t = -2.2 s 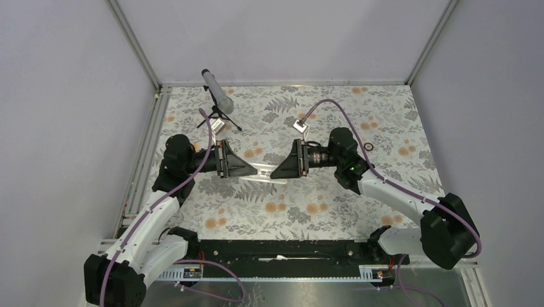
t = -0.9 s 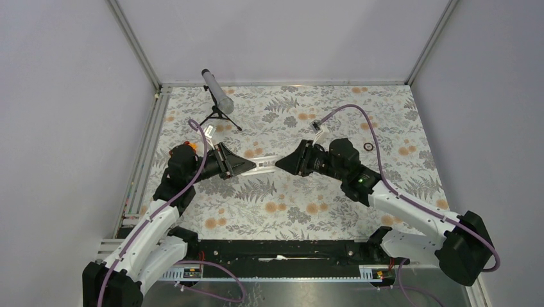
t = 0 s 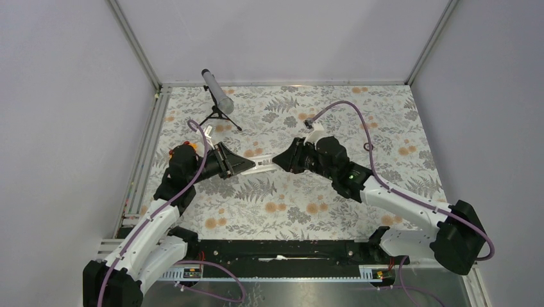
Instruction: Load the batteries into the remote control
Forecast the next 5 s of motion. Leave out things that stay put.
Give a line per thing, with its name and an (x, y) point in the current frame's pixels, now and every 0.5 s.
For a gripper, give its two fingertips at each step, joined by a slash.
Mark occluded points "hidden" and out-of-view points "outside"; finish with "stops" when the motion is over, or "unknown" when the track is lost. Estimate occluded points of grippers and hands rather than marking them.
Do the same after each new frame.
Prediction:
white remote control: (258, 165) (258, 166) (257, 167) (256, 169) (254, 173) (248, 174) (238, 175) (252, 180) (265, 193) (267, 197) (287, 169)
robot's left gripper: (253, 164)/(255, 163) (253, 165)/(255, 164) (253, 166)/(254, 165) (250, 167)/(253, 166) (249, 170)/(252, 169) (243, 172)/(246, 171) (234, 174)/(238, 173) (248, 175)/(252, 175) (261, 188)/(262, 190) (261, 186)/(264, 195) (241, 145)/(257, 153)
robot's right gripper: (273, 159)/(276, 159) (271, 160)/(273, 160) (268, 161)/(270, 161) (267, 165)/(269, 165) (267, 175)/(268, 175) (276, 176)/(279, 176) (293, 164)/(306, 167) (269, 171)/(279, 164) (271, 209)/(269, 196) (271, 207)/(270, 204) (281, 176)/(283, 173)

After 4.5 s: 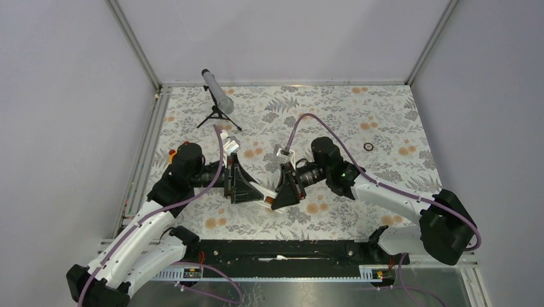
white remote control: (267, 197) (289, 167) (311, 153) (324, 162) (323, 165) stops
robot's left gripper: (261, 186)/(264, 195) (240, 141)/(256, 149) (277, 86)/(299, 89) (293, 93)/(312, 98) (280, 89)/(296, 85) (278, 90)/(289, 79) (266, 90)/(274, 78) (265, 92)/(271, 80) (268, 91)/(272, 81) (275, 94)/(278, 87) (277, 96)/(277, 95)
robot's right gripper: (271, 207)/(270, 204) (283, 174)/(284, 171) (310, 165)/(314, 165) (319, 174)/(323, 175) stops

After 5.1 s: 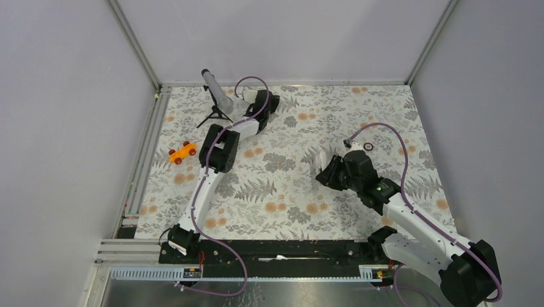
white remote control: (321, 167) (321, 168) (321, 168) (321, 168) (321, 168) (323, 169) (329, 169) (338, 171) (337, 172) (318, 173) (298, 170)
robot's left gripper: (276, 96)/(276, 96) (278, 75)/(280, 71) (275, 90)/(278, 82) (277, 91)/(280, 84) (280, 92)/(283, 87) (286, 94)/(289, 90) (304, 109)/(308, 106) (309, 150)/(314, 148) (302, 181)/(309, 181) (286, 169)/(299, 169) (283, 162)/(290, 166)
robot's right gripper: (318, 177)/(322, 178) (318, 177)/(322, 178) (318, 178)/(322, 179) (318, 178)/(322, 179) (318, 179)/(322, 180) (318, 179)/(322, 180) (324, 180)/(328, 182) (335, 182)/(339, 184) (335, 184)/(339, 185) (313, 184)/(316, 183) (296, 179)/(296, 179)

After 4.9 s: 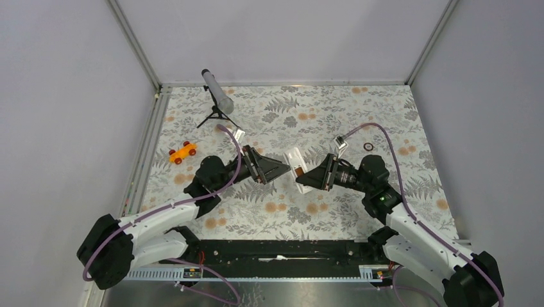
white remote control: (298, 170) (295, 172) (294, 171) (279, 166) (268, 171) (266, 174) (267, 175) (268, 174) (270, 173) (275, 174) (282, 176)
small black battery: hidden hidden hidden hidden (358, 174) (358, 174) (358, 174) (356, 175) (355, 176) (339, 175) (317, 175)
robot's left gripper: (282, 162)/(290, 166) (295, 157)/(293, 156) (293, 158)/(293, 158) (283, 152)/(285, 152) (265, 162)/(268, 162) (266, 163)/(269, 163) (267, 164)/(269, 164) (267, 164)/(270, 164) (269, 162)/(272, 162) (271, 161)/(274, 161) (284, 170)/(287, 169)
robot's right gripper: (296, 179)/(297, 179) (293, 182)/(293, 182) (292, 179)/(292, 179) (292, 176)/(299, 178) (337, 162)/(345, 164) (351, 166)/(361, 168) (348, 169)/(360, 171) (353, 174)/(358, 175) (353, 175)/(357, 176) (349, 174)/(350, 174) (310, 162)/(311, 162)

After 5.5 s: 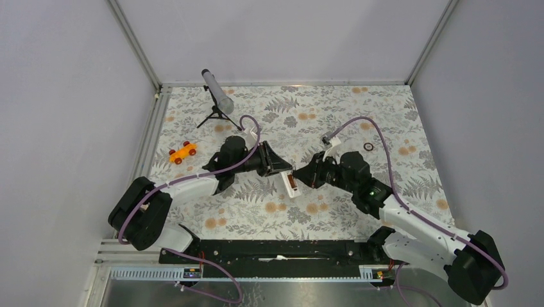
robot's right gripper: (293, 173)/(294, 172) (292, 174)/(293, 173) (290, 175)/(292, 173) (288, 176)/(296, 171) (285, 175)/(299, 180) (284, 170)/(292, 184) (286, 167)/(289, 182) (286, 167)/(287, 181) (285, 170)/(285, 180) (284, 171)/(285, 178) (285, 171)/(289, 181)

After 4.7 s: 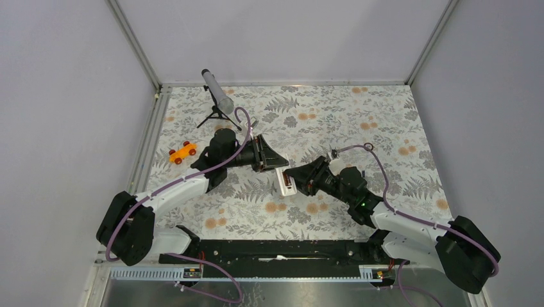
white remote control: (285, 177) (284, 175) (281, 173) (280, 172) (276, 173) (267, 175) (264, 175) (264, 174) (264, 174) (264, 173) (271, 179)
small black battery: (288, 180) (287, 178) (285, 175) (283, 174) (279, 176) (271, 178) (268, 178) (267, 177) (267, 176) (268, 176) (274, 183)
small black battery: (364, 174) hidden hidden hidden hidden hidden hidden hidden hidden hidden (344, 176)
robot's left gripper: (286, 163)/(288, 161) (285, 159)/(287, 157) (283, 159)/(285, 158) (282, 158)/(284, 157) (278, 159)/(280, 158) (268, 163)/(271, 162) (265, 162)/(267, 161) (264, 161)/(267, 161) (264, 161)/(267, 161) (264, 160)/(267, 159) (271, 167)/(274, 166)
robot's right gripper: (285, 171)/(286, 177) (286, 170)/(290, 179) (285, 167)/(293, 171) (283, 175)/(289, 174) (285, 173)/(295, 173) (336, 166)/(349, 170) (358, 175)/(373, 182) (358, 176)/(368, 180) (362, 174)/(365, 175) (359, 173)/(363, 175) (345, 176)/(346, 176)

